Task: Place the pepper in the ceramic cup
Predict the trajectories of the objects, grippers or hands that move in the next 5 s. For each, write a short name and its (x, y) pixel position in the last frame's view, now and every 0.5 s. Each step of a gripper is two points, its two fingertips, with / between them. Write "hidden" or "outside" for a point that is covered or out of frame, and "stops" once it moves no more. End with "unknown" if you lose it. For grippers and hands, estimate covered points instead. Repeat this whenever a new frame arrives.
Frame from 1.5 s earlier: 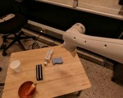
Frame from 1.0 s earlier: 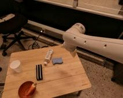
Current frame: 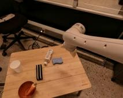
robot's right gripper: (72, 56)/(59, 47) (72, 56)/(59, 47) (71, 56)/(59, 47) (62, 60)/(47, 54) (54, 67)/(37, 64) (47, 71)/(29, 71) (42, 72)/(24, 76) (40, 75)/(23, 83) (39, 78)/(21, 87) (39, 80)/(22, 89) (39, 82)/(22, 91)

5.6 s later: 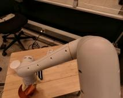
orange pepper: (31, 89) (31, 89) (31, 89) (30, 88) (29, 88) (29, 88) (28, 88) (28, 87) (29, 87) (29, 85) (30, 80)
robot's right gripper: (38, 83)/(22, 92) (38, 84)/(22, 93) (36, 85)/(22, 92) (35, 85)/(24, 90) (36, 84)/(24, 89) (34, 84)/(23, 89) (32, 83)/(21, 88) (33, 82)/(21, 87) (33, 82)/(22, 86) (31, 82)/(22, 85) (29, 79)/(28, 79)

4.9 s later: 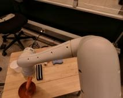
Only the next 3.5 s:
orange pepper: (29, 82) (32, 73) (34, 58) (29, 55) (23, 56) (18, 57) (15, 58) (15, 58)
robot's right gripper: (29, 79)/(27, 80) (30, 71)/(29, 71) (33, 56)/(32, 56) (27, 53)/(26, 53) (22, 54)/(21, 54) (16, 56)/(15, 56) (12, 57)/(11, 57) (16, 57)/(7, 59)

